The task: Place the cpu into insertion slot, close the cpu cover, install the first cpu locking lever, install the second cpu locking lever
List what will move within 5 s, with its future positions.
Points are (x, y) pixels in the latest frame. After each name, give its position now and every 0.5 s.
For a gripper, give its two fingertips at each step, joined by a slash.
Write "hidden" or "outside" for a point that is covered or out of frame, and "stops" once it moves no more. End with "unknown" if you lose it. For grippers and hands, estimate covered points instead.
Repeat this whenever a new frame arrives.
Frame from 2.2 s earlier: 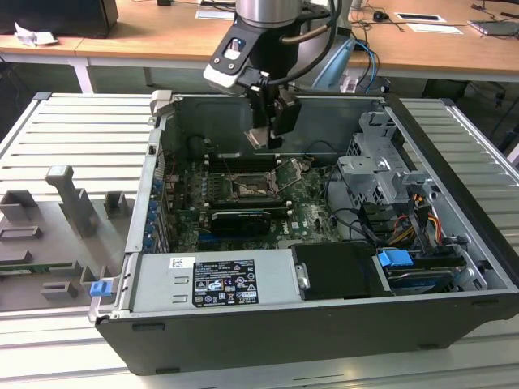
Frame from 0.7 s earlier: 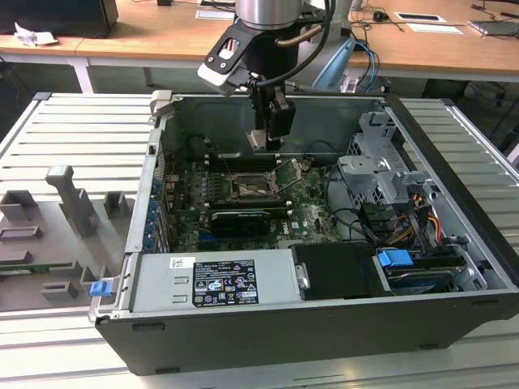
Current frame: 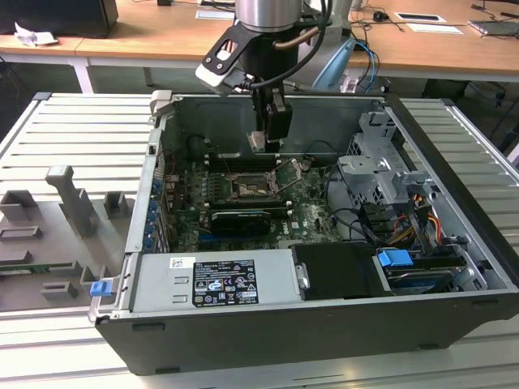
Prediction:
silver CPU chip: (261, 141) (261, 145) (261, 147) (261, 149) (261, 152) (261, 154) (262, 155) (262, 156) (260, 158) (258, 161) (256, 163)
gripper: (271, 155)/(264, 137) (270, 159)/(263, 141) (269, 162)/(264, 143) (269, 163)/(265, 145) (270, 165)/(265, 147) (269, 168)/(265, 150) (270, 169)/(266, 151) (270, 169)/(267, 151) (270, 171)/(266, 152) (266, 174)/(263, 156) (263, 177)/(260, 159)

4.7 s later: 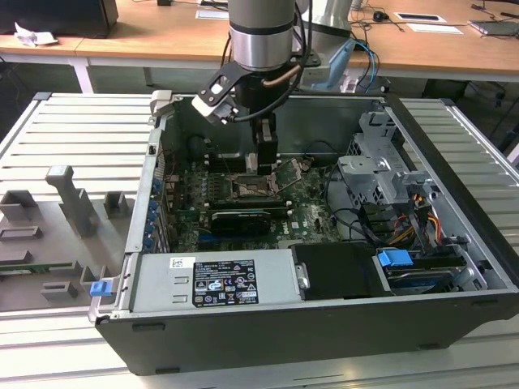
silver CPU chip: (256, 163) (255, 163) (254, 164) (252, 165) (252, 167) (252, 169) (251, 171) (251, 173) stops
gripper: (264, 176)/(261, 158) (263, 177)/(260, 159) (262, 178)/(259, 160) (260, 178)/(257, 160) (259, 179)/(256, 161) (259, 181)/(256, 163) (258, 185)/(255, 167) stops

